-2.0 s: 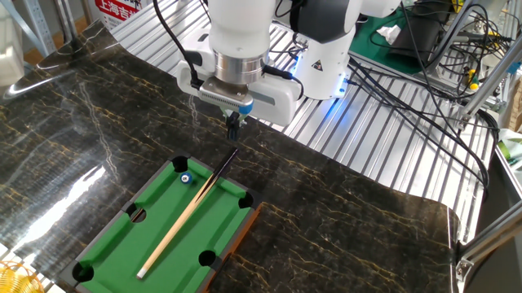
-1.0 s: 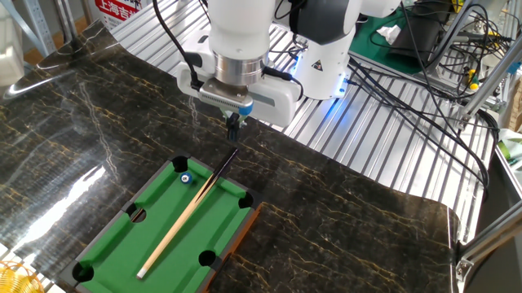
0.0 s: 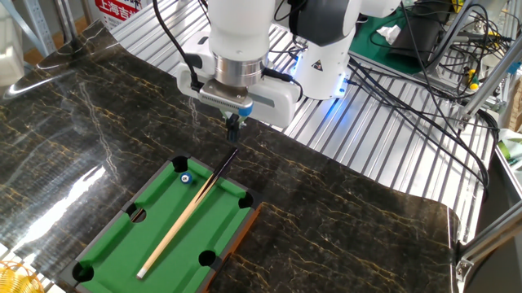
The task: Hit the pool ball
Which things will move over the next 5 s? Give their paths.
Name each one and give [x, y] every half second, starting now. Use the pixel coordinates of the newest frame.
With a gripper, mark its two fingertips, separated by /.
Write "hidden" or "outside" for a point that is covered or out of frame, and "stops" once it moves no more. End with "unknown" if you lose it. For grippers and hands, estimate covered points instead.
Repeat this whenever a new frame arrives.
gripper: [233, 140]/[233, 140] [231, 140]/[231, 140] [230, 144]/[230, 144] [225, 144]/[225, 144] [217, 144]/[217, 144] [218, 153]/[218, 153] stops

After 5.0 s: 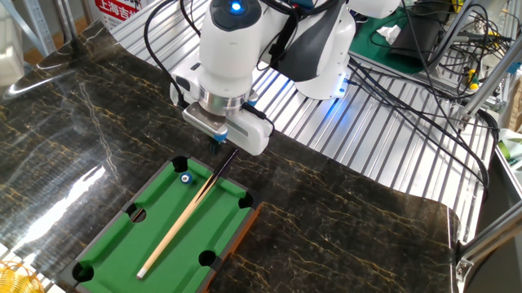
gripper: [214, 151]/[214, 151] [215, 151]/[215, 151] [216, 151]/[216, 151] [225, 161]/[225, 161] [227, 165]/[227, 165] [226, 165]/[226, 165] [224, 163]/[224, 163] [224, 163]/[224, 163] [224, 163]/[224, 163] [224, 163]/[224, 163] [211, 157]/[241, 175]

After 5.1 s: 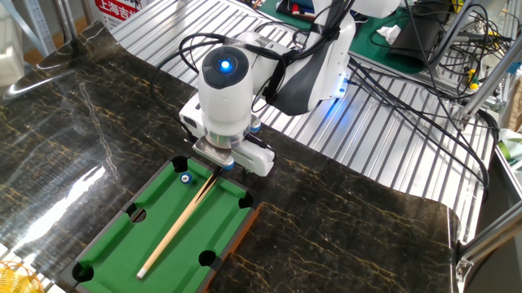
gripper: [213, 159]/[243, 177] [212, 161]/[243, 177] [208, 161]/[239, 177] [208, 161]/[238, 177] [208, 161]/[238, 177] [208, 161]/[238, 177] [208, 161]/[238, 177] [208, 161]/[238, 177] [220, 168]/[225, 170] [226, 165]/[231, 168] [232, 165]/[236, 169]

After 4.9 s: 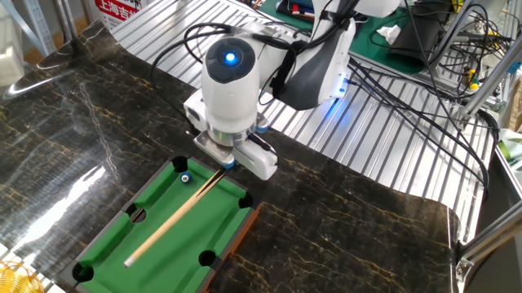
wooden pool cue with black handle: [186, 208] [192, 206] [198, 203] [204, 200] [206, 205] [210, 215] [210, 216] [212, 220] [220, 225] [224, 227] [228, 227]
gripper: [230, 164]/[234, 168] [240, 166]/[245, 170] [258, 170]/[261, 175] [261, 173]/[265, 178] [262, 176]/[265, 182] [259, 175]/[264, 180] [260, 176]/[264, 181] [266, 183]/[270, 188] [279, 196]/[282, 202] [290, 213]/[292, 220] [292, 226]/[293, 233]

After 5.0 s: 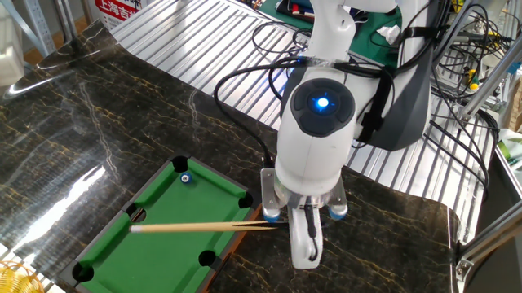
wooden pool cue with black handle: [228, 227] [231, 225] [230, 234] [240, 238] [253, 240] [264, 240] [272, 238] [277, 238] [270, 243] [265, 247] [261, 249]
gripper: [292, 226]/[293, 233] [294, 231]/[294, 238] [294, 229]/[295, 237] [295, 231]/[297, 238] [309, 240]/[310, 248] [321, 252]/[321, 259] [325, 261]/[323, 268] [326, 267]/[323, 274] [321, 273]/[317, 279] [310, 279]/[306, 285] [302, 281]/[297, 286]

